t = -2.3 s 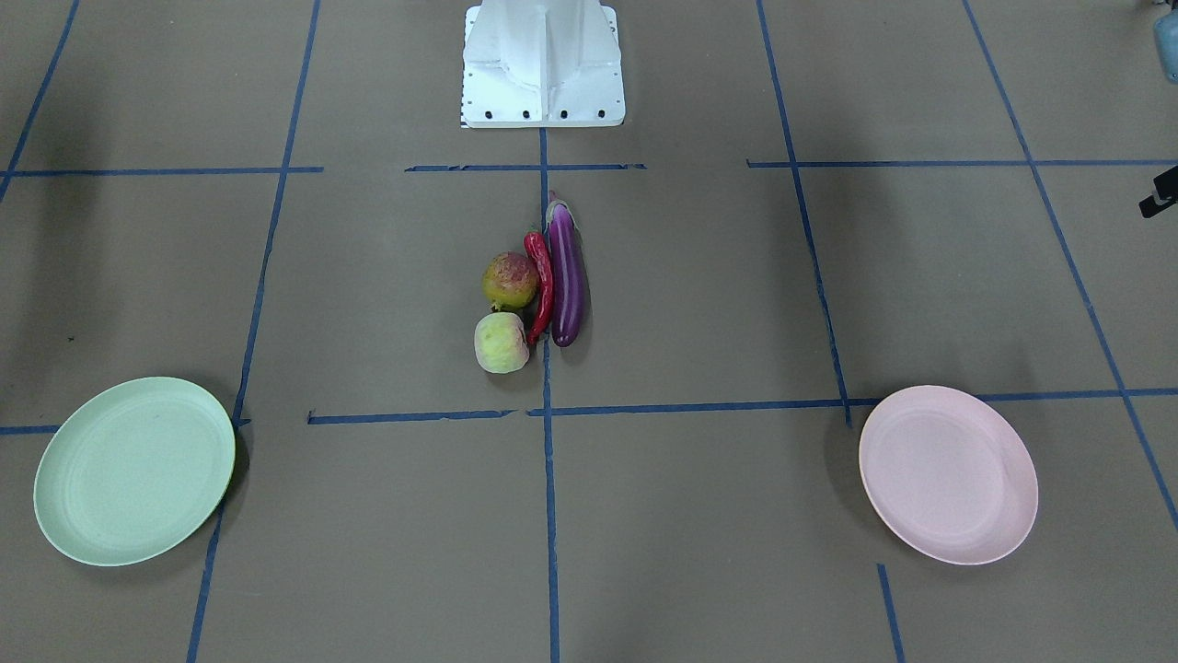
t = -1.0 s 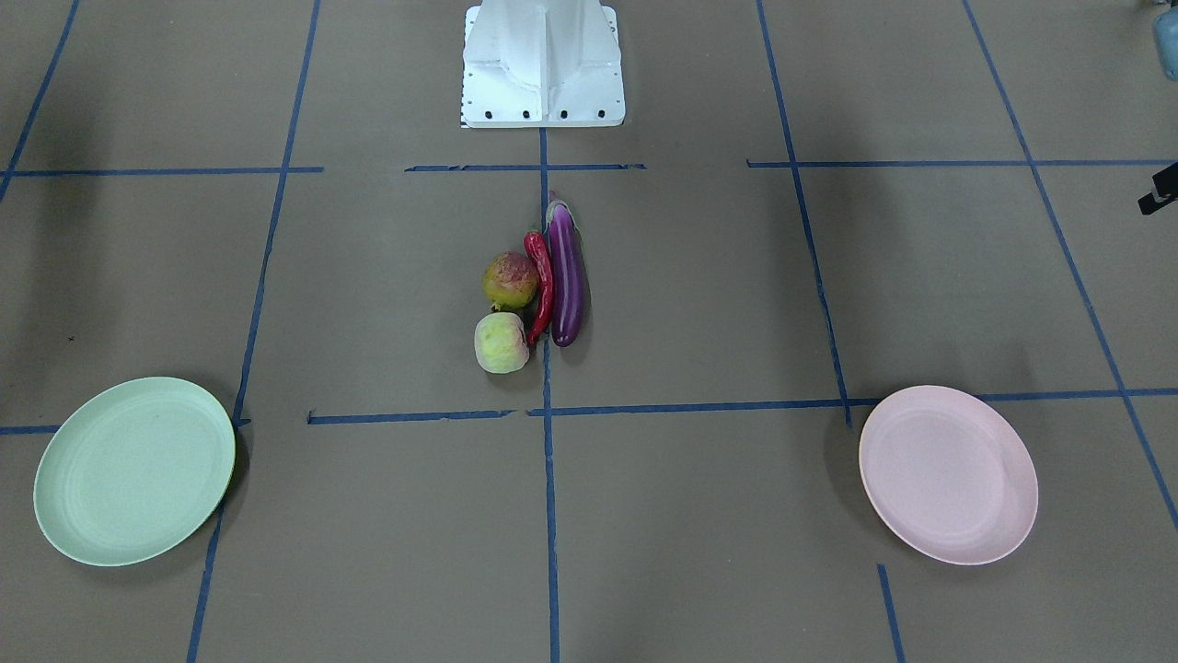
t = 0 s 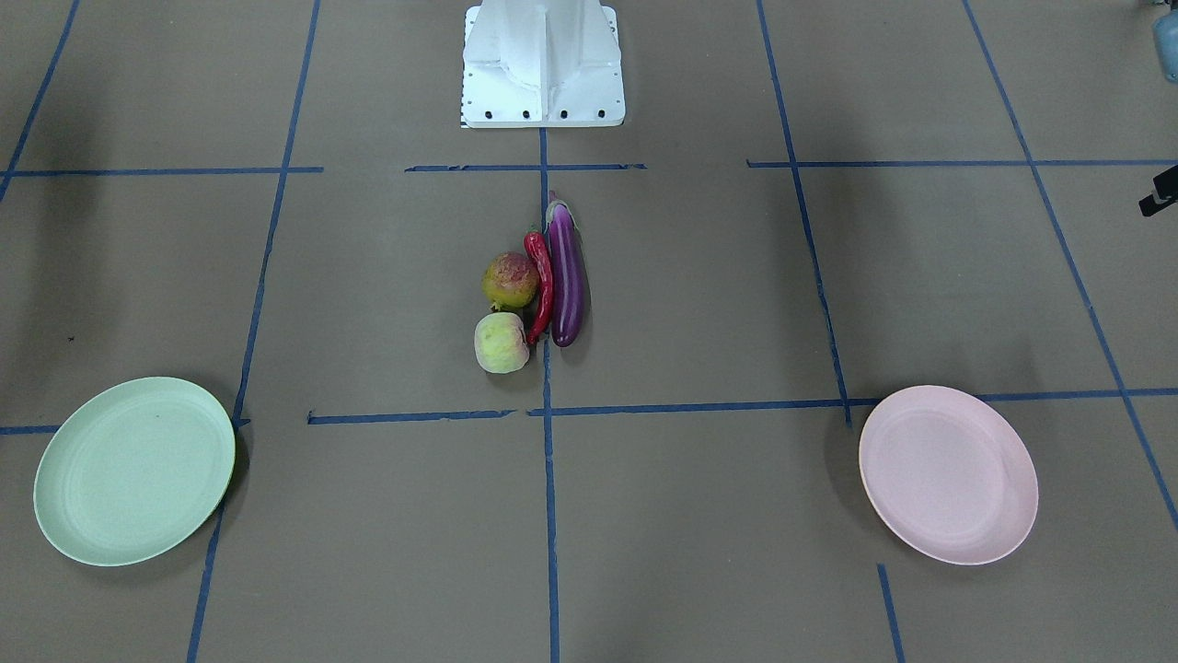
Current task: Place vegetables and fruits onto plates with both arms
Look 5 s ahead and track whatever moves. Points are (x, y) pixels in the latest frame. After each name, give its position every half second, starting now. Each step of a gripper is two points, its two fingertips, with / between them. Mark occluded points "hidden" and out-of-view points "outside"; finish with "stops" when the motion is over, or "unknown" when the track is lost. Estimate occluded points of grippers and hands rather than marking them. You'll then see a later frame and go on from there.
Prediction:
red-green pomegranate: (510, 280) (510, 280) (510, 280) (510, 280) (510, 280) (510, 280) (510, 280) (509, 281) (506, 284) (421, 291) (336, 299)
robot's left gripper: outside/(1148, 207) outside/(1148, 210) outside/(1147, 209) outside/(1145, 215) outside/(1144, 215) outside/(1138, 217) outside/(1126, 215) outside/(1125, 214) outside/(1124, 213) (1169, 233)/(1105, 220) (1048, 269)/(986, 256)
robot's right gripper: outside outside outside (71, 273)/outside (267, 287)/(203, 284) (444, 281)/(386, 267) (512, 311)/(459, 288) (532, 300)/(480, 277) (539, 294)/(490, 274) (511, 281)/(471, 265) (395, 279)/(354, 265)

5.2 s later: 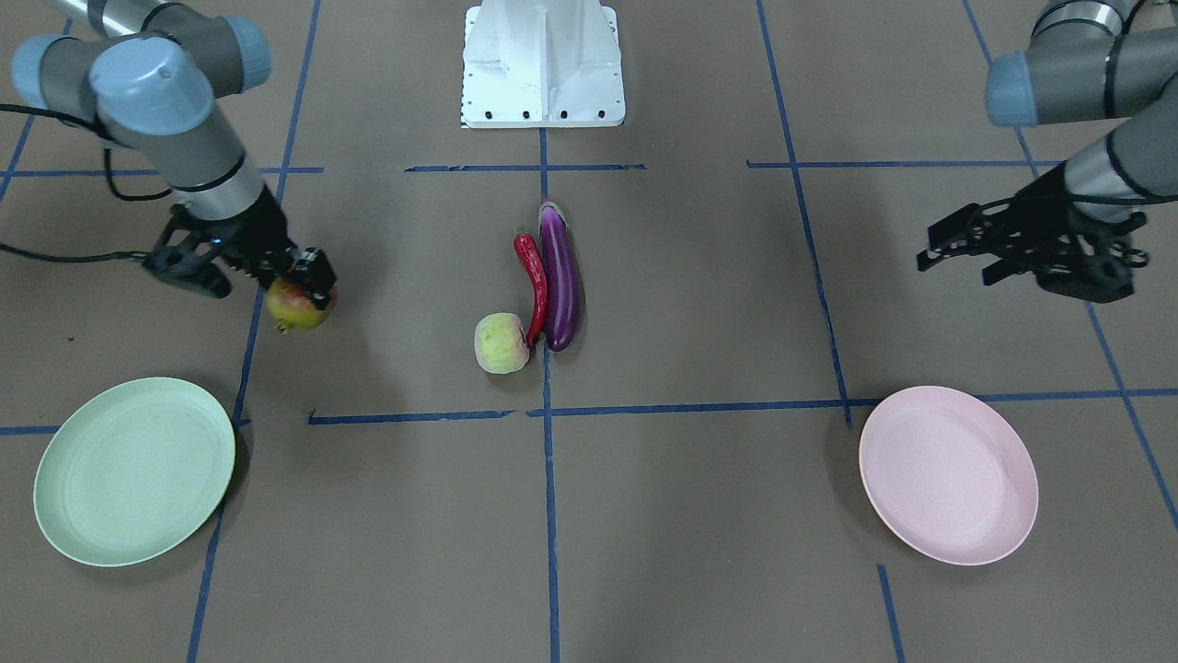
red-green pomegranate: (298, 302) (187, 353) (76, 404) (77, 416) (107, 418) (127, 420) stops
purple eggplant: (560, 276) (560, 276) (560, 276) (560, 279) (561, 282) (602, 306) (727, 374) (852, 443) (962, 498) (999, 525) (974, 523)
robot's left gripper: (967, 278)/(906, 264) (785, 264)/(723, 249) (649, 242)/(588, 229) (596, 239)/(538, 228) (581, 245)/(533, 238) (581, 260)/(560, 258) (658, 301)/(635, 299) (829, 385)/(807, 388) (978, 460)/(956, 464) (1000, 468)/(960, 473) (1012, 464)/(938, 472)
robot's right gripper: (318, 308)/(273, 294) (151, 380)/(95, 369) (90, 418)/(30, 408) (100, 424)/(21, 411) (112, 427)/(32, 415) (128, 426)/(49, 416) (236, 407)/(166, 394) (433, 336)/(374, 317) (507, 312)/(451, 292) (527, 343)/(472, 319) (527, 351)/(473, 326)

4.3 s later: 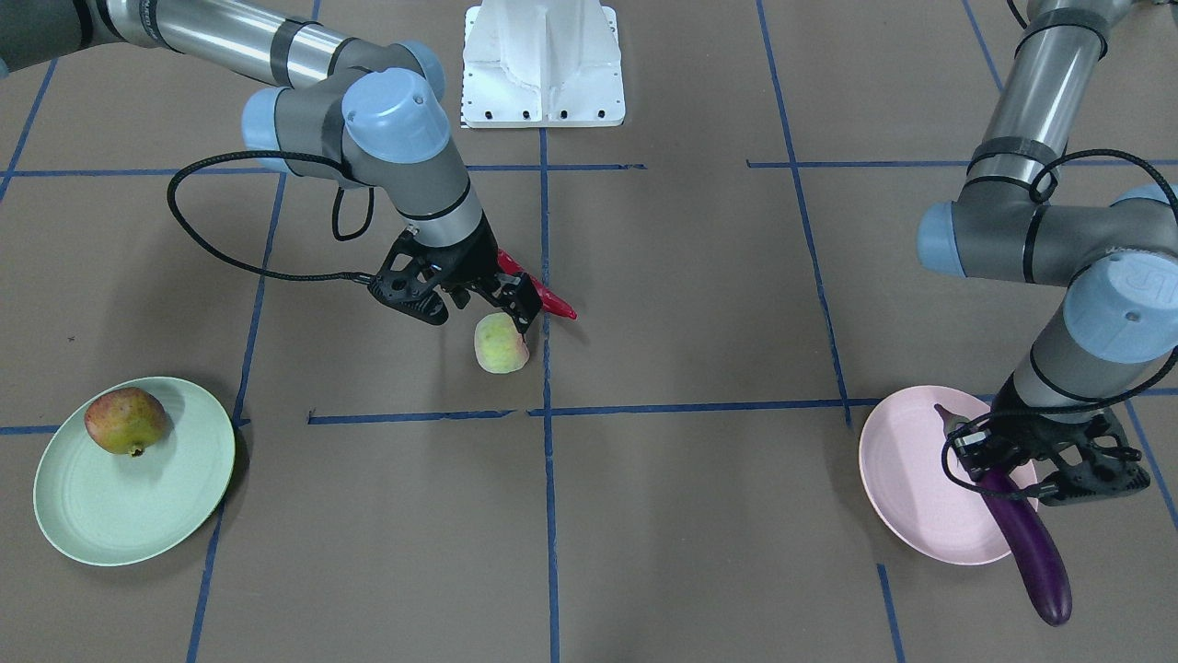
pale green round fruit: (501, 343) (501, 343) (501, 343) (403, 377) (282, 420) (160, 464) (116, 470) (94, 466) (72, 461) stops
red chili pepper: (528, 285) (528, 285) (528, 285) (528, 285) (528, 285) (528, 285) (529, 290) (529, 296) (530, 302) (646, 364) (801, 444)
purple eggplant: (1018, 527) (978, 523) stops
robot's left gripper: (993, 469)/(971, 472) (1009, 465)/(945, 472) (1004, 465)/(930, 472) (862, 402)/(798, 411) (672, 294)/(617, 311) (577, 245)/(526, 268) (547, 240)/(497, 265) (530, 254)/(482, 282) (517, 273)/(498, 284) (598, 327)/(583, 336) (832, 430)/(813, 434)
robot's right gripper: (524, 328)/(468, 306) (527, 349)/(473, 324) (528, 353)/(476, 329) (511, 351)/(466, 332) (339, 410)/(286, 394) (179, 470)/(117, 456) (147, 484)/(82, 469) (154, 485)/(76, 467) (162, 481)/(84, 464) (177, 461)/(100, 447) (171, 407)/(96, 397)

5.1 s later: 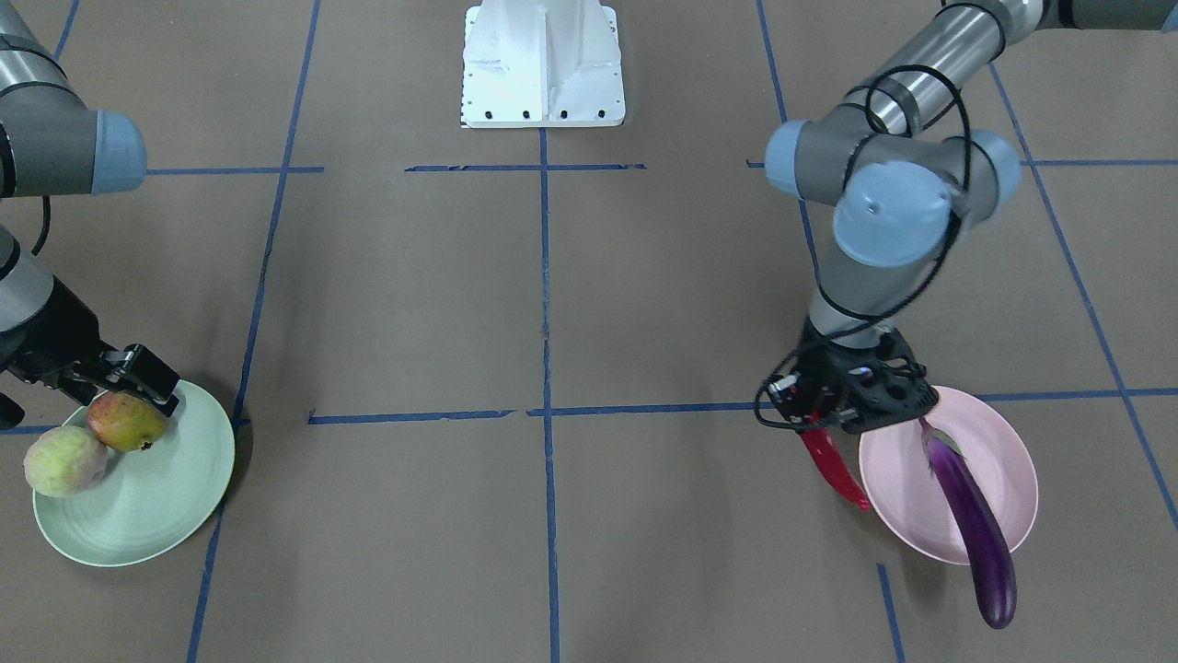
red chili pepper: (828, 459) (861, 471) (893, 484) (925, 497) stops
robot's left gripper: (866, 446)/(845, 450) (952, 481)/(928, 481) (988, 470)/(919, 470) (1046, 410)/(973, 402) outside/(1122, 351) outside outside/(1172, 235) outside/(1176, 236) outside/(1176, 238) outside outside
robot's right gripper: (170, 401)/(96, 391) (174, 384)/(102, 374) (165, 353)/(95, 344) (58, 332)/outside outside outside outside outside outside stops

